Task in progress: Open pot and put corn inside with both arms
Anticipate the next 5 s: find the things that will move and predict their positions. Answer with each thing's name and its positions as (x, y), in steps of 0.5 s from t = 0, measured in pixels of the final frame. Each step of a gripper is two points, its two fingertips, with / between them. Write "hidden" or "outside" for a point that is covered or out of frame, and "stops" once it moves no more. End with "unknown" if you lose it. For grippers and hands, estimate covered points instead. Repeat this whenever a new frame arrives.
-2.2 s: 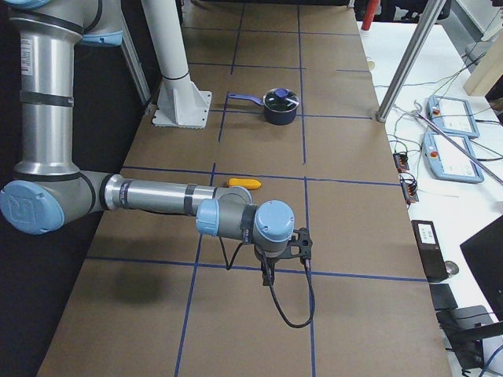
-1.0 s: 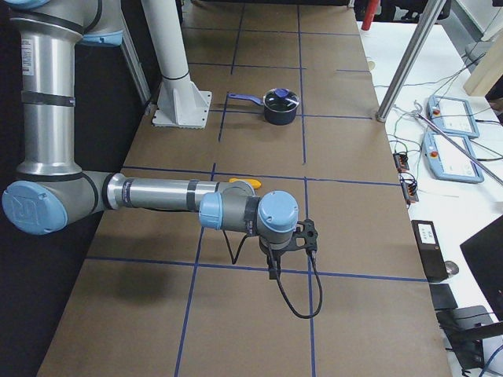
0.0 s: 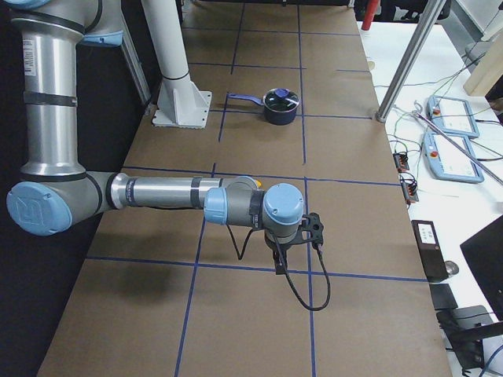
glass lid with blue knob: (281, 99) (281, 99) (281, 99) (281, 99) (281, 99) (281, 99) (281, 99) (281, 99) (281, 92) (281, 85) (281, 73)
robot's left gripper: (281, 1)/(280, 8) (274, 27)/(275, 35) (276, 43)/(278, 53) (277, 64)/(279, 75) (279, 78)/(280, 89) (280, 87)/(282, 98) (278, 91)/(279, 102) (278, 95)/(279, 103) (277, 89)/(278, 97) (278, 80)/(279, 87) (277, 67)/(278, 74)
robot's right gripper: (276, 237)/(279, 266) (277, 236)/(280, 265) (276, 242)/(281, 271) (277, 242)/(281, 272) (279, 241)/(282, 271) (280, 241)/(282, 270) (280, 240)/(282, 270) (280, 240)/(282, 269) (281, 240)/(283, 269) (284, 235)/(287, 264) (286, 220)/(288, 247)

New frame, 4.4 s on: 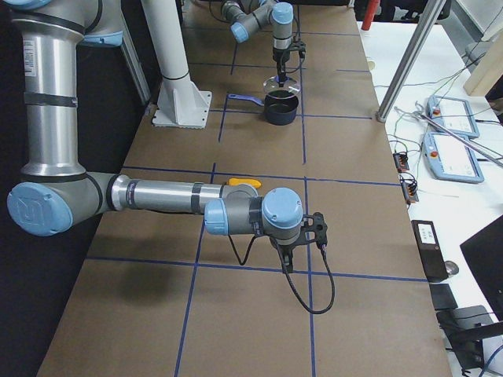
glass lid with blue knob: (281, 86) (281, 74) (280, 73) (279, 78) (277, 82) stops
robot's left gripper: (278, 81)/(279, 89) (277, 69)/(278, 76) (275, 62)/(276, 69) (276, 70)/(276, 77) (274, 77)/(275, 84) (272, 78)/(273, 84) (271, 74)/(273, 83) (270, 61)/(273, 70) (275, 51)/(278, 59) (278, 46)/(282, 54) (278, 46)/(282, 53)
robot's right gripper: (284, 235)/(287, 265) (286, 223)/(288, 251) (288, 199)/(287, 225) (288, 183)/(287, 207) (287, 177)/(285, 200) (286, 175)/(285, 198) (284, 173)/(282, 195) (275, 170)/(272, 190) (259, 172)/(256, 191) (246, 176)/(245, 193) (244, 178)/(242, 193)

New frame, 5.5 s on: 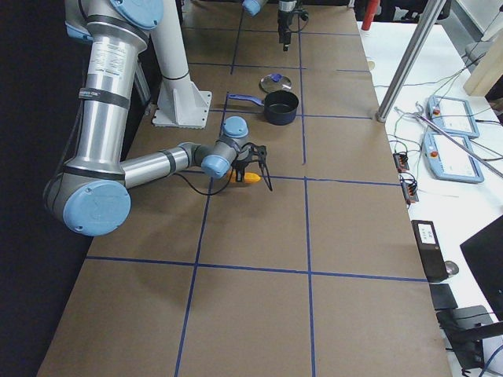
yellow corn cob: (244, 177) (259, 150) (270, 127) (275, 116) (280, 104) (283, 97) (284, 103) (285, 108) hidden hidden hidden
robot's left gripper: (278, 46)/(282, 53) (281, 41)/(285, 49) (287, 28)/(288, 37) (292, 14)/(291, 23) (295, 3)/(292, 12) outside/(291, 6) outside/(289, 0) outside outside stops
robot's right gripper: (242, 175)/(242, 183) (256, 155)/(256, 162) (268, 118)/(268, 125) (276, 98)/(275, 104) (281, 93)/(280, 98) (281, 90)/(280, 99) (284, 85)/(282, 98) (296, 93)/(294, 108) (307, 114)/(308, 131) (309, 151)/(313, 171) (296, 201)/(300, 226)

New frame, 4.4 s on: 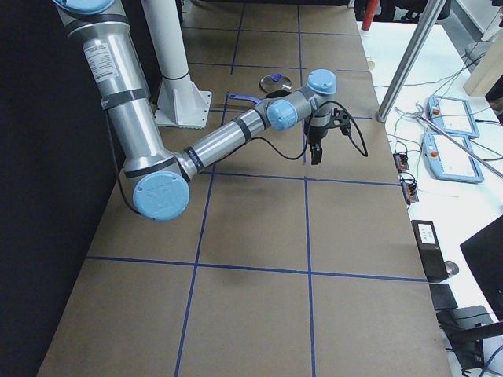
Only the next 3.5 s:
robot's right gripper: (311, 145)/(314, 164) (298, 195)/(302, 219) (284, 228)/(287, 256) (267, 246)/(266, 275) (271, 247)/(271, 276) stops

